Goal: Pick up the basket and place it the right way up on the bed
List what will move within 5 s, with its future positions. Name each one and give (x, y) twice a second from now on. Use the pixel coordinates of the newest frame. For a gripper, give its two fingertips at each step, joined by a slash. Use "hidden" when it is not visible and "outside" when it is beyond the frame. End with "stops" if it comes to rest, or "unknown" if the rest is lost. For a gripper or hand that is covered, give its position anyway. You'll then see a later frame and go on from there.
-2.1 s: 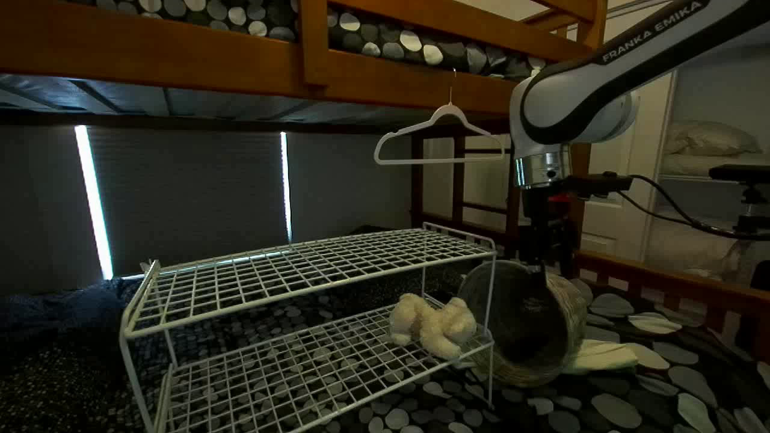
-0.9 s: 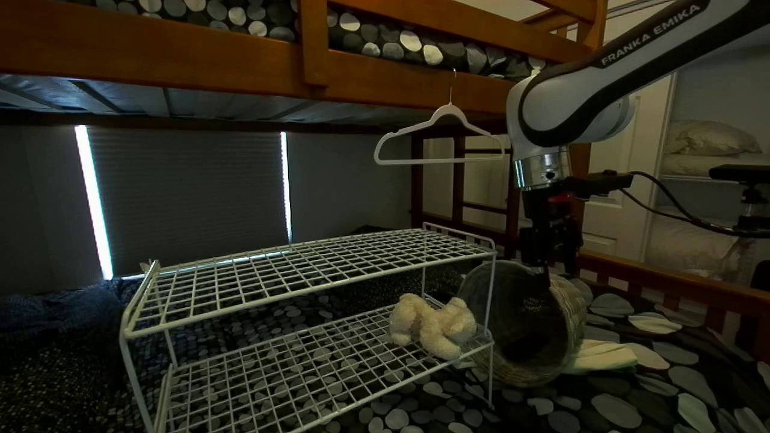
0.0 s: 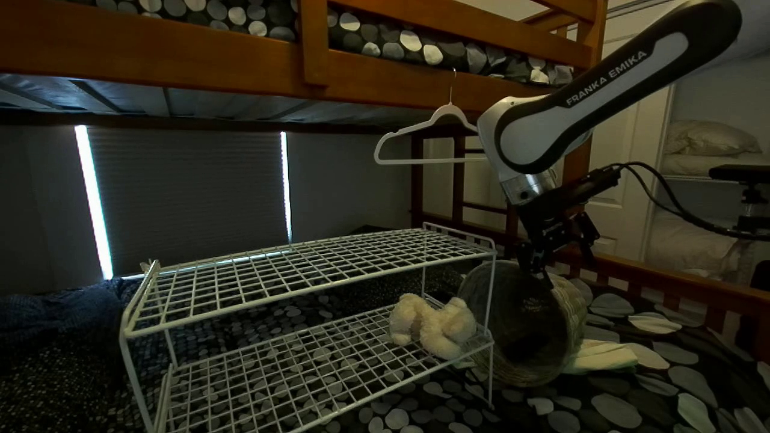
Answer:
woven wicker basket: (525, 321) (525, 321) (525, 321) (525, 320) (528, 315) (552, 303) (581, 295) (590, 297) (599, 298) (615, 296) (622, 295)
gripper: (591, 265)/(552, 286) (578, 251)/(543, 274) (549, 255)/(518, 276) (547, 268)/(527, 283) (553, 275)/(549, 278) (605, 278)/(601, 280) (661, 280)/(655, 280) (664, 281)/(658, 281) (665, 278)/(660, 278) (678, 271)/(672, 269) (677, 266)/(672, 264)

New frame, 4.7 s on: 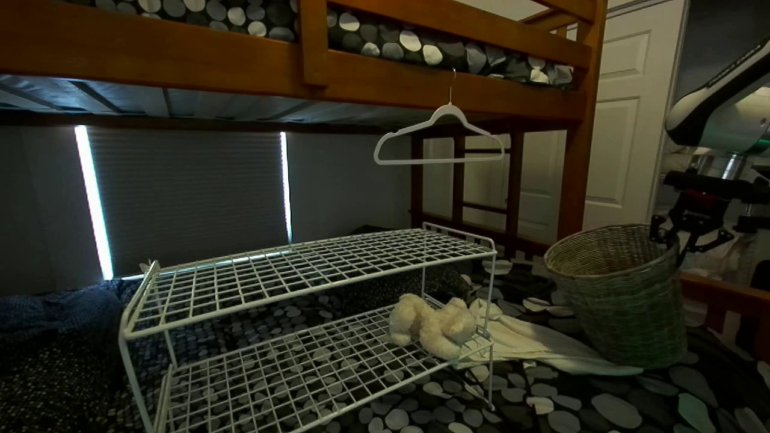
woven wicker basket: (622, 295) (622, 295) (623, 292) (618, 275) (612, 252) (584, 237) (553, 231) (541, 235) (533, 241) (523, 248) (517, 261)
gripper: (678, 267)/(673, 265) (676, 265)/(671, 264) (670, 258)/(665, 256) (664, 241)/(659, 240) (657, 219)/(653, 218) (620, 202)/(616, 200) (587, 203)/(584, 201) (577, 210)/(574, 208) (566, 219)/(563, 217) (549, 229)/(547, 227) (539, 243)/(538, 241)

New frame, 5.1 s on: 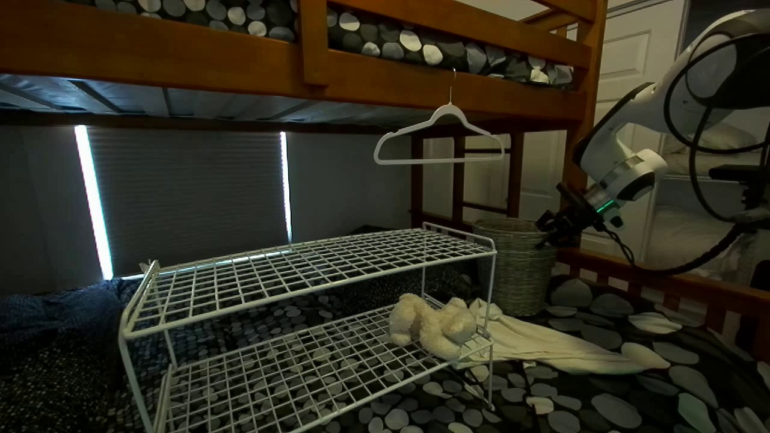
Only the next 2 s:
gripper: (538, 249)/(536, 247) (541, 247)/(531, 234) (568, 237)/(543, 217) (588, 219)/(555, 206) (594, 208)/(556, 203)

